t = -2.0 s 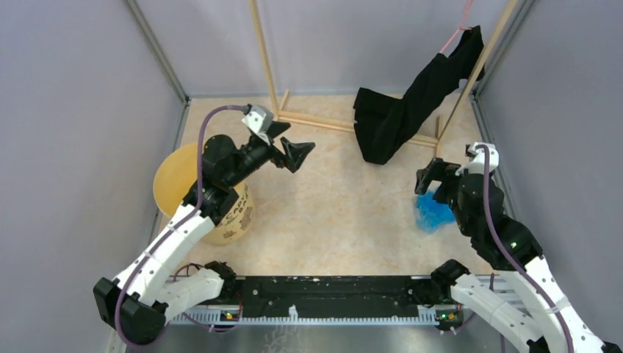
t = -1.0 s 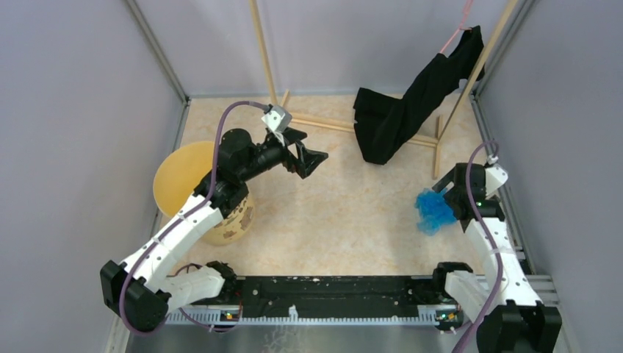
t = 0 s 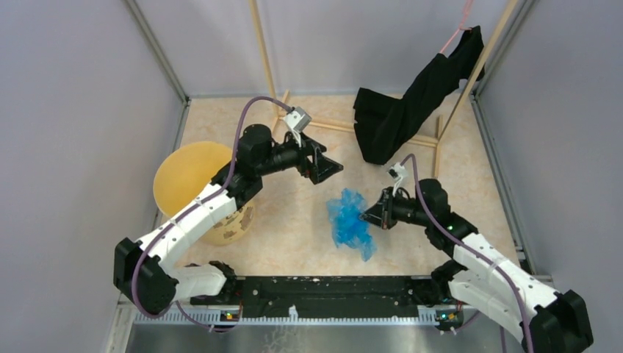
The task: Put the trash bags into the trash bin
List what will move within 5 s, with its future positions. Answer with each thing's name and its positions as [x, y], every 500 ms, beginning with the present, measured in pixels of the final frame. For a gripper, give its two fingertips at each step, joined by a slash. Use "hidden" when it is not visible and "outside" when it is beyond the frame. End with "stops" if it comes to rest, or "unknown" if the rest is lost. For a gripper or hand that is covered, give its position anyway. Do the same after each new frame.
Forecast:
blue plastic trash bag: [350, 222] [352, 209] [353, 207] [350, 206] [347, 191] [348, 192] [348, 183] [347, 178] [337, 186] stops
robot's left gripper: [327, 148]/[343, 166] [326, 173]/[342, 186] [333, 209]/[344, 216] [335, 207]/[335, 207] [333, 194]/[333, 194] [334, 197]/[334, 197] [308, 172]/[308, 172] [289, 161]/[289, 161] [288, 161]/[288, 161] [301, 170]/[301, 170] [304, 173]/[304, 173]
robot's right gripper: [360, 215]/[360, 215] [360, 205]/[360, 205] [360, 202]/[360, 202] [360, 207]/[366, 208] [345, 221]/[358, 219] [353, 205]/[357, 204] [386, 196]/[386, 196] [405, 190]/[405, 190] [387, 202]/[394, 202] [358, 183]/[374, 179] [349, 181]/[359, 178]

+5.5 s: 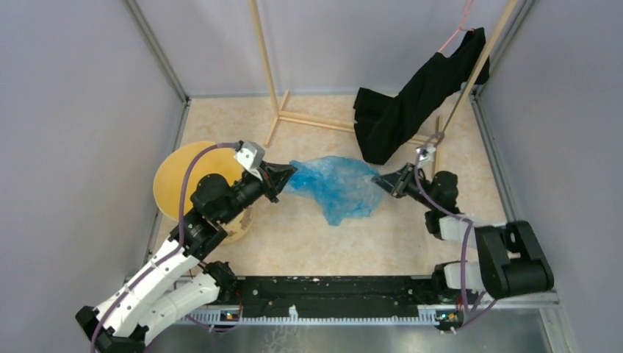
blue plastic trash bag: [339, 187] [367, 188] [395, 189] [394, 202] [349, 228] [321, 185] [319, 200] [320, 203] [323, 200] [328, 196] [343, 203]
robot's left gripper: [296, 166]/[296, 166] [284, 162]/[284, 162] [292, 171]/[315, 183] [283, 202]/[303, 208] [285, 206]/[306, 209] [268, 196]/[290, 197] [282, 204]/[305, 204] [294, 197]/[316, 199] [300, 191]/[326, 194] [323, 179]/[323, 179] [322, 184]/[322, 184]
robot's right gripper: [372, 178]/[372, 178] [400, 170]/[400, 170] [431, 132]/[431, 132] [346, 209]/[346, 209] [320, 209]/[320, 209] [318, 138]/[318, 138] [326, 225]/[326, 225] [328, 231]/[328, 231] [329, 233]/[329, 233] [333, 234]/[344, 227] [369, 187]/[389, 186]

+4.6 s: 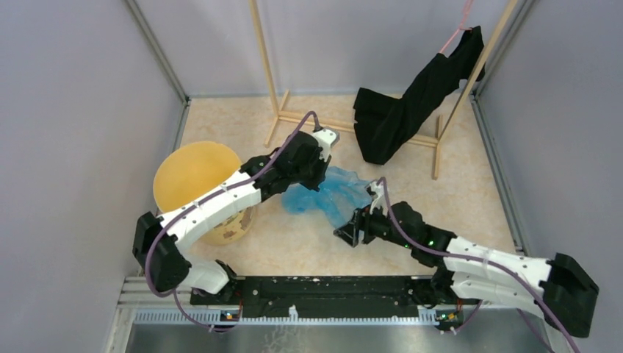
blue plastic trash bag: [329, 195] [345, 205] [341, 212] [344, 215] [354, 215] [354, 212] [354, 211] [351, 208] [338, 190] [338, 187] [331, 157]
robot's left gripper: [324, 177]/[324, 177] [323, 184]/[323, 184] [324, 184]/[324, 184] [325, 186]/[326, 186] [307, 189]/[329, 201] [304, 243]/[322, 247] [315, 233]/[333, 238] [319, 228]/[319, 228] [324, 125]/[324, 125] [300, 210]/[300, 210] [292, 120]/[292, 120]
robot's right gripper: [336, 229]/[348, 222] [368, 189]/[388, 188] [362, 204]/[380, 194] [350, 202]/[352, 200] [368, 187]/[368, 187] [365, 186]/[365, 186] [367, 184]/[367, 184] [369, 196]/[369, 196] [340, 148]/[340, 148] [355, 213]/[355, 213] [372, 136]/[372, 136]

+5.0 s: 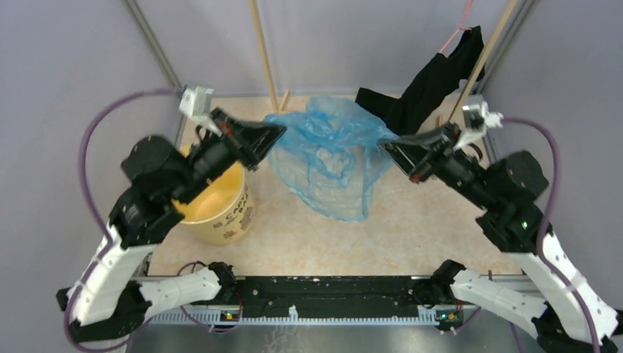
blue plastic trash bag: [330, 155] [323, 207] [318, 169] [315, 172] [328, 184] [321, 173] [336, 187] [367, 205] [400, 223] [418, 235] [418, 236]
yellow trash bin: [203, 192] [203, 192] [203, 192] [203, 192] [203, 192] [203, 192] [203, 192] [203, 192] [205, 191] [232, 183] [279, 176]
robot's left gripper: [289, 125]/[289, 125] [285, 196]/[285, 196] [289, 203]/[289, 203] [265, 148]/[265, 148] [285, 161]/[285, 161] [284, 174]/[284, 174] [280, 175]/[292, 178] [251, 167]/[285, 169] [227, 174]/[252, 173] [267, 173]/[267, 173] [336, 185]/[336, 185]
robot's right gripper: [375, 140]/[375, 140] [358, 196]/[358, 196] [359, 202]/[359, 202] [372, 154]/[372, 154] [362, 172]/[362, 172] [369, 185]/[369, 185] [377, 179]/[377, 179] [430, 178]/[430, 178] [438, 183]/[438, 183] stops

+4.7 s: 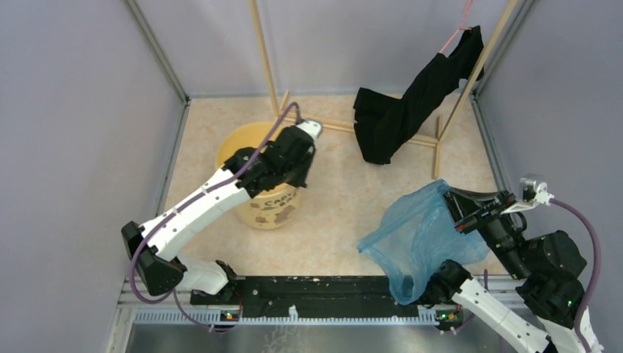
blue plastic trash bag: [422, 238] [416, 235] [405, 226] [398, 209] [391, 203] [398, 191] [406, 179] [321, 146] [293, 157] [303, 155] [300, 150]
yellow trash bin: [261, 175] [291, 177] [298, 177] stops
robot's left gripper: [304, 174]/[304, 174] [333, 186]/[343, 192] [309, 184]/[327, 207] [330, 229]/[342, 247] [347, 211]/[357, 224] [348, 192]/[353, 195] [371, 134]/[371, 134] [248, 109]/[248, 109] [248, 128]/[248, 128] [275, 112]/[275, 112] [269, 117]/[269, 117]
robot's right gripper: [439, 184]/[439, 184] [436, 183]/[436, 183] [432, 178]/[432, 178] [440, 164]/[440, 164] [447, 158]/[447, 158] [465, 169]/[465, 169] [472, 177]/[472, 177] [357, 150]/[357, 150] [345, 161]/[345, 161] [356, 140]/[356, 140] [342, 123]/[342, 123]

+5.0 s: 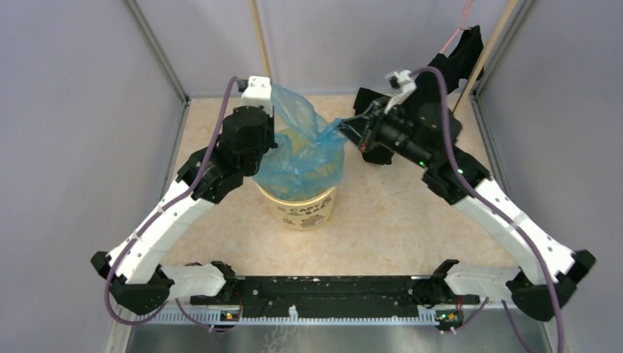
blue plastic trash bag: [300, 150] [285, 160] [294, 171] [296, 173] [303, 172] [301, 173] [301, 168] [302, 163] [301, 170] stops
robot's left gripper: [265, 120]/[265, 120] [255, 132]/[255, 132] [304, 147]/[304, 147] [276, 171]/[276, 171] [308, 156]/[308, 156] [297, 169]/[297, 169] [295, 156]/[295, 156] [287, 137]/[287, 137] [250, 149]/[278, 150] [281, 161]/[305, 168] [303, 187]/[330, 199]
robot's right gripper: [334, 124]/[334, 124] [303, 158]/[303, 158] [317, 151]/[317, 151] [299, 174]/[299, 174] [318, 151]/[318, 151] [304, 155]/[304, 155] [303, 167]/[303, 167] [340, 130]/[340, 130] [338, 152]/[338, 152] [332, 154]/[332, 154] [331, 156]/[331, 156]

